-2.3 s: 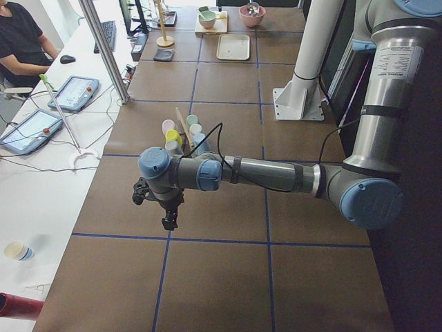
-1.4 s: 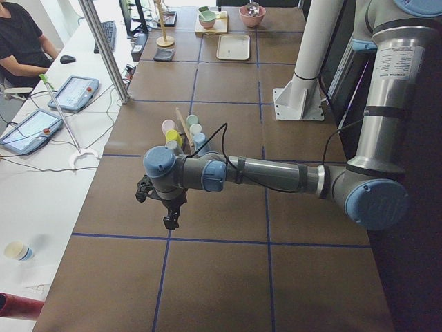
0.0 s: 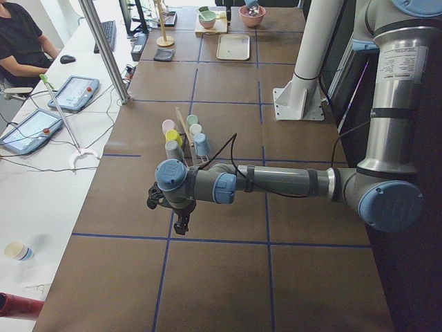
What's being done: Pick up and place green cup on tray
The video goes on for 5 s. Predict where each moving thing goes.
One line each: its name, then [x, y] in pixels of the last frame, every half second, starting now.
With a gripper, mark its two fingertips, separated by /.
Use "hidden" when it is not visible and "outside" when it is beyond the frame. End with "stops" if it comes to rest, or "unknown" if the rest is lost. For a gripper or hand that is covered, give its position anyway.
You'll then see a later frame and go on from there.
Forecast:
cream rectangular tray: [233, 47] [233, 47] [233, 47] [233, 47] [233, 47] [233, 48] [232, 49] [227, 62] [222, 75] [218, 87] [222, 93]
robot's right gripper: [231, 28]/[231, 23] [236, 35]/[237, 30] [238, 39]/[239, 35] [238, 40]/[239, 36] [239, 40]/[239, 38] [238, 38]/[238, 38] [236, 39]/[236, 38] [229, 42]/[229, 41] [226, 58]/[226, 58] [226, 74]/[226, 74] [230, 81]/[230, 81]

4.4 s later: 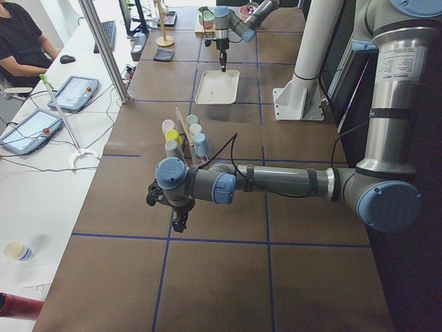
cream rectangular tray: [218, 86] [221, 92] [225, 98] [227, 102] stops
robot's left gripper: [184, 227]/[192, 204] [184, 227]/[193, 204] [184, 226]/[193, 203] [179, 207]/[190, 187] [178, 168]/[191, 152] [190, 129]/[204, 119] [201, 111]/[218, 109] [201, 107]/[218, 111] [196, 102]/[211, 110] [194, 106]/[209, 115] [193, 108]/[208, 116]
robot's right gripper: [225, 73]/[225, 72] [229, 81]/[230, 81] [231, 83]/[231, 83] [230, 83]/[230, 80] [226, 75]/[228, 71] [225, 68]/[228, 64] [226, 62]/[228, 58] [224, 52]/[226, 48] [225, 40]/[226, 36] stops

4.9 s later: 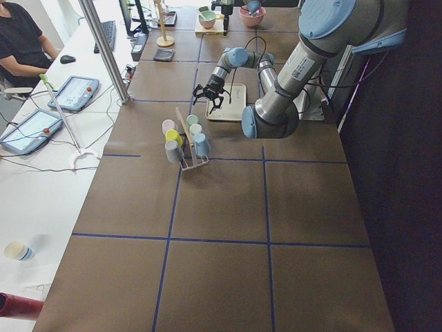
pale green cup: [193, 122] [193, 122] [193, 122] [193, 122] [193, 122] [193, 122] [191, 121] [189, 118] [188, 114] [191, 105] [194, 96]
robot's left gripper: [193, 107]/[208, 115] [192, 112]/[207, 119] [190, 113]/[205, 121] [187, 114]/[202, 123] [185, 117]/[200, 126] [185, 120]/[200, 129] [185, 122]/[199, 130] [185, 122]/[195, 128] [181, 117]/[191, 124] [184, 107]/[194, 114] [187, 93]/[197, 101]

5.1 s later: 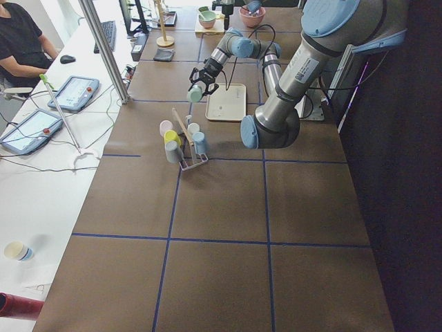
pale green cup: [195, 93] [200, 88] [204, 82] [210, 79] [215, 83] [218, 89] [220, 90] stops
robot's left gripper: [188, 93]/[198, 100] [193, 88]/[202, 91] [197, 81]/[206, 78] [205, 79]/[213, 75] [211, 86]/[218, 81] [214, 91]/[221, 86] [216, 90]/[224, 85] [216, 92]/[225, 87] [216, 93]/[226, 87] [216, 93]/[227, 86] [216, 81]/[228, 76]

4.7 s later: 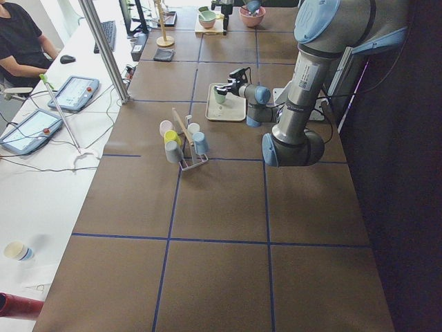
robot's left gripper: [216, 89]/[227, 83] [214, 77]/[225, 71] [181, 81]/[193, 78] [147, 101]/[161, 95] [145, 149]/[156, 135] [164, 199]/[174, 181] [198, 222]/[202, 198] [203, 228]/[206, 203] [195, 232]/[200, 208] [194, 238]/[199, 214] [199, 238]/[203, 213]
robot's right gripper: [227, 38]/[227, 33] [226, 37]/[227, 32] [224, 32]/[225, 27] [224, 26]/[225, 21] [225, 18]/[226, 13] [228, 13]/[228, 7] stops

